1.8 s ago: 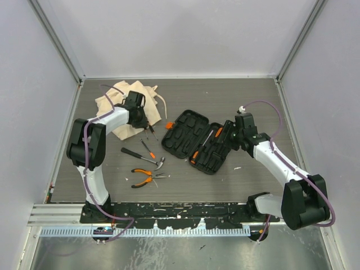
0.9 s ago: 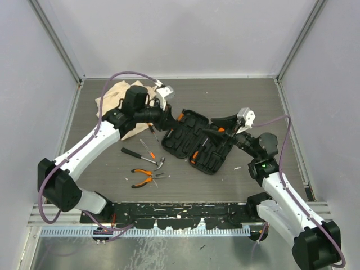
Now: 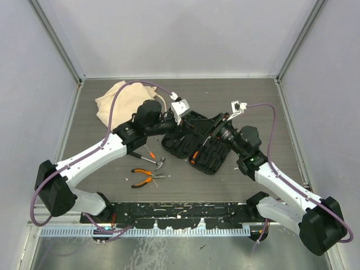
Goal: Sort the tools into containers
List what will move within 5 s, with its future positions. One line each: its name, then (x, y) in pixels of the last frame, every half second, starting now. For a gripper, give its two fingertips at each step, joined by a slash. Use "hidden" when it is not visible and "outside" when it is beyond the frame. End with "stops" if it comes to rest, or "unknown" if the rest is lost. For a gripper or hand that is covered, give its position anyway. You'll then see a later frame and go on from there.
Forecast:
small black and orange screwdriver: (191, 133) (192, 133) hidden hidden hidden hidden hidden hidden hidden (214, 156) (214, 156)
robot's left gripper: (191, 128)/(193, 130) (192, 127)/(195, 133) (173, 116)/(186, 125) (152, 113)/(167, 117) (154, 117)/(169, 121) (156, 119)/(171, 123) (156, 120)/(171, 123) (156, 120)/(171, 124) (156, 121)/(172, 123) (170, 127)/(184, 131) (195, 152)/(205, 158)
robot's right gripper: (192, 120)/(198, 119) (196, 119)/(199, 118) (206, 123)/(209, 120) (206, 144)/(206, 140) (208, 156)/(207, 153) (211, 161)/(209, 158) (211, 165)/(206, 157) (205, 163)/(202, 153) (195, 149)/(205, 136) (223, 131)/(234, 134) (225, 141)/(231, 146)

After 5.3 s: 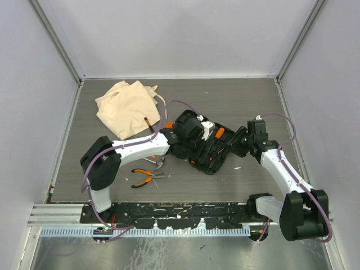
robot's left gripper: (200, 156)/(209, 161) (202, 164)/(211, 169) (205, 164)/(214, 170) (203, 157)/(211, 162) (202, 156)/(209, 160) (202, 156)/(209, 160) (201, 157)/(208, 161) (202, 158)/(208, 162) (202, 159)/(207, 162) (204, 160)/(208, 162) (206, 162)/(207, 162)
robot's right gripper: (225, 144)/(230, 149) (224, 145)/(229, 150) (224, 147)/(228, 151) (221, 149)/(222, 151) (216, 151)/(218, 153) (213, 153)/(215, 154) (215, 151)/(217, 153) (216, 149)/(218, 150) (214, 152)/(217, 154) stops

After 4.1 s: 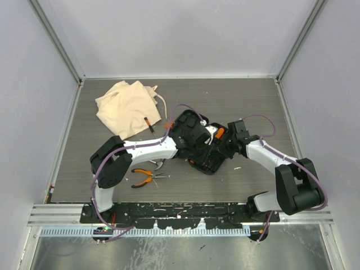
robot's left gripper: (202, 159)/(208, 162) (204, 161)/(208, 163) (206, 162)/(207, 163) (205, 164)/(207, 165) (205, 165)/(205, 165) (205, 166)/(205, 166) (204, 168)/(205, 168) (204, 167)/(205, 167) (194, 143)/(198, 146) (167, 133)/(175, 135) (145, 125)/(155, 125)
robot's right gripper: (214, 152)/(216, 154) (214, 152)/(215, 153) (214, 152)/(215, 153) (214, 152)/(215, 153) (214, 152)/(215, 153) (213, 152)/(215, 153) (213, 153)/(214, 154) (213, 153)/(214, 154) (214, 152)/(215, 153) (214, 143)/(220, 148) (217, 141)/(224, 146)

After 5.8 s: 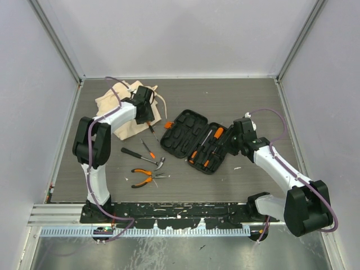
small black and orange screwdriver: (152, 130) (152, 130) (159, 127) (167, 125) (174, 122) (180, 124) (188, 122) (191, 128) (195, 138) (197, 142) (198, 140)
robot's left gripper: (144, 122)/(150, 120) (146, 123)/(151, 121) (146, 124)/(148, 123) (150, 109)/(151, 108) (175, 110)/(176, 110) (182, 113)/(184, 113) (180, 112)/(188, 113) (176, 106)/(186, 108) (180, 123)/(188, 125) (186, 137)/(192, 140) (189, 145)/(194, 147)
robot's right gripper: (218, 143)/(224, 148) (218, 145)/(224, 150) (218, 145)/(225, 149) (212, 132)/(220, 136) (182, 126)/(190, 126) (178, 127)/(182, 126) (182, 124)/(184, 123) (189, 131)/(191, 128) (196, 138)/(196, 135) (199, 140)/(198, 137) (199, 139)/(199, 137)

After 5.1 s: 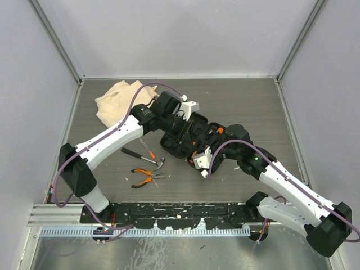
small black and orange screwdriver: (199, 139) (199, 139) (195, 134) (195, 132) (201, 140) (214, 157) (215, 157) stops
robot's left gripper: (191, 146)/(193, 147) (192, 147)/(192, 148) (189, 142)/(190, 142) (189, 140)/(190, 140) (196, 141)/(197, 141) (208, 165)/(209, 165) (210, 165)/(210, 165) (212, 163)/(213, 163) (211, 164)/(211, 164) (210, 164)/(213, 165) (208, 163)/(212, 165)
robot's right gripper: (199, 140)/(199, 137) (201, 144)/(199, 133) (200, 144)/(207, 131) (200, 120)/(216, 117) (234, 130)/(246, 140) (237, 134)/(248, 146) (235, 136)/(245, 148) stops

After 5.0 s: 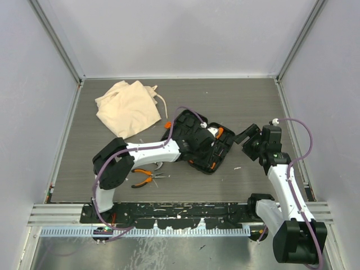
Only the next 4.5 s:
robot's right gripper: (233, 138)/(243, 149) (235, 140)/(241, 146) (222, 150)/(226, 152) (218, 153)/(221, 155) (218, 157)/(219, 158) (217, 157)/(219, 158) (217, 157)/(218, 157) stops

